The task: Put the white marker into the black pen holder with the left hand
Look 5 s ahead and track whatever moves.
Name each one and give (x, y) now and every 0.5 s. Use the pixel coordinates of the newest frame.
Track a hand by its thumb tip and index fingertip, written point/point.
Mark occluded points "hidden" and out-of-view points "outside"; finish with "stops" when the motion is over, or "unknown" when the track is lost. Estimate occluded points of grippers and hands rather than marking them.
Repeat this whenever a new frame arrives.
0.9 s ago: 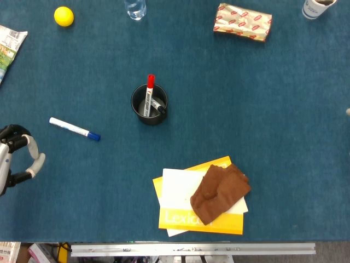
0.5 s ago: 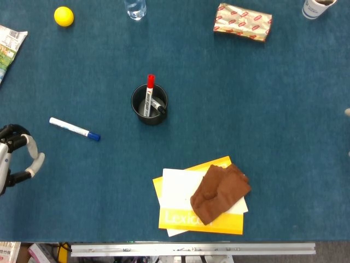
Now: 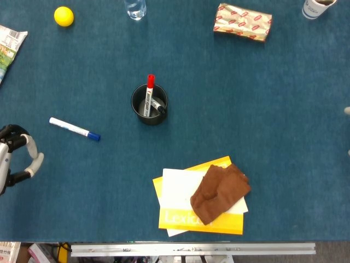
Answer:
left robot hand: (42, 154)/(35, 157) (47, 156)/(41, 159) (51, 158)/(44, 161) (61, 164)/(63, 153) (74, 163)/(80, 145) (83, 157)/(92, 138) (88, 148)/(97, 131) (89, 141)/(97, 126) (87, 139)/(95, 126) (86, 138)/(91, 127) (82, 136)/(87, 127)

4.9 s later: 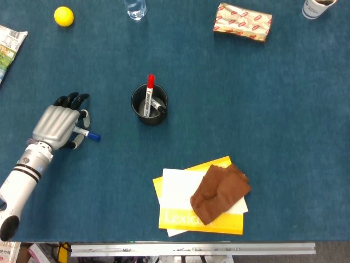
white marker with blue cap: (75, 129) (75, 130) (75, 131) (81, 128) (94, 109) (115, 99) (143, 102) (157, 100) (156, 104) (154, 101) (154, 101)
left robot hand: (83, 135)/(87, 127) (82, 136)/(86, 129) (82, 137)/(85, 130) (89, 134)/(91, 127) (102, 114)/(104, 107) (122, 104)/(123, 96) (149, 106)/(149, 98) (162, 104)/(162, 95) (161, 107)/(161, 99) (166, 122)/(156, 70) (128, 121)/(128, 77)

